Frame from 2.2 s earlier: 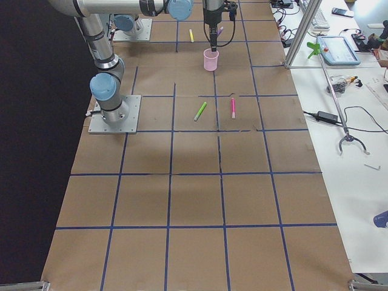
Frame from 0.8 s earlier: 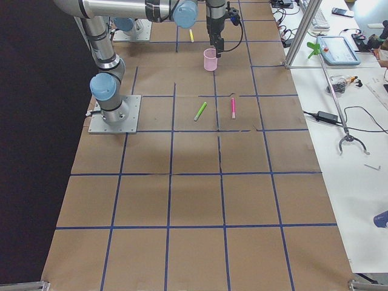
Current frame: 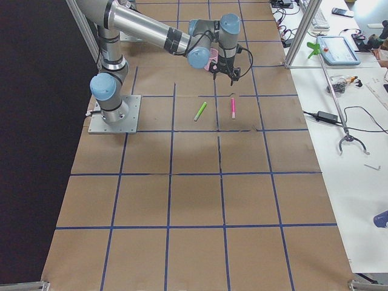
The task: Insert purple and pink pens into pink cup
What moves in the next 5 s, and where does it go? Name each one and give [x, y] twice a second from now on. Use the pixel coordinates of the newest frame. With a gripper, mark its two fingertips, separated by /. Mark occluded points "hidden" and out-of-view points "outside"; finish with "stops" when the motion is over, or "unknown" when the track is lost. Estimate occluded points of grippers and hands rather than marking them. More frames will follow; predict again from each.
pink pen: [233, 108] [233, 108] [233, 108] [233, 108] [233, 108] [233, 108] [233, 108] [234, 108] [234, 108] [235, 109] [238, 100]
robot's left gripper: outside outside outside outside outside [213, 3]/[225, 6] [217, 17]/[229, 21] [215, 27]/[227, 31] [213, 30]/[224, 34] stops
robot's right gripper: [215, 79]/[231, 84] [218, 89]/[234, 92] [222, 94]/[238, 95] [228, 98]/[244, 98] [229, 101]/[243, 101] [230, 102]/[239, 102] [231, 102]/[238, 102] [232, 102]/[237, 102] [232, 103]/[237, 103] [232, 103]/[236, 103] [237, 96]/[240, 96]

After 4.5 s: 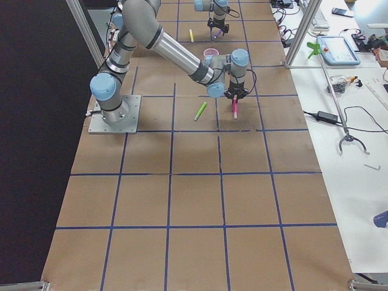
pink pen: [235, 109] [238, 100] [234, 76] [229, 49] [225, 33] [221, 37] [216, 41] [213, 44] [211, 48] [210, 52] [210, 56]
robot's left gripper: [212, 31]/[223, 35] [214, 30]/[225, 33] [213, 31]/[224, 34] [213, 31]/[224, 34] [215, 32]/[222, 34] [217, 32]/[220, 33] [218, 32]/[220, 32] [218, 24]/[220, 25] [213, 10]/[216, 11] outside outside
robot's right gripper: [232, 103]/[236, 103] [237, 96]/[240, 96] [237, 62]/[240, 62] [227, 28]/[230, 28] [219, 20]/[222, 20] [211, 28]/[214, 27] [210, 31]/[213, 30] [210, 34]/[212, 33] [208, 36]/[210, 36] [206, 39]/[209, 39] [208, 45]/[211, 45]

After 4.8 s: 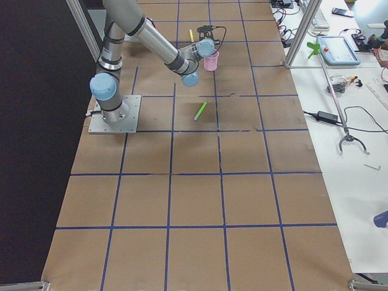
robot's left gripper: outside outside outside outside outside [208, 12]/[211, 12] [213, 33]/[216, 33] [211, 45]/[214, 45] [209, 50]/[211, 50] stops
robot's right gripper: [207, 43]/[210, 43] [208, 46]/[214, 45] [206, 43]/[221, 43] [208, 34]/[224, 38] [214, 39]/[224, 51] [213, 43]/[213, 56] [214, 34]/[212, 46] [213, 37]/[211, 49] stops

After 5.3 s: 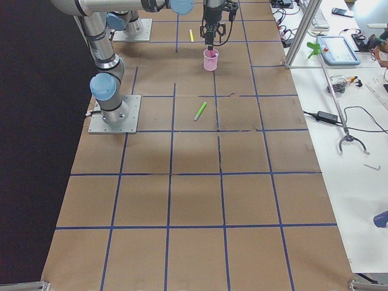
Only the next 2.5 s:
robot's left gripper: [207, 45]/[220, 44] [209, 21]/[223, 21] [210, 1]/[219, 5] outside/[210, 7] outside/[203, 0] outside

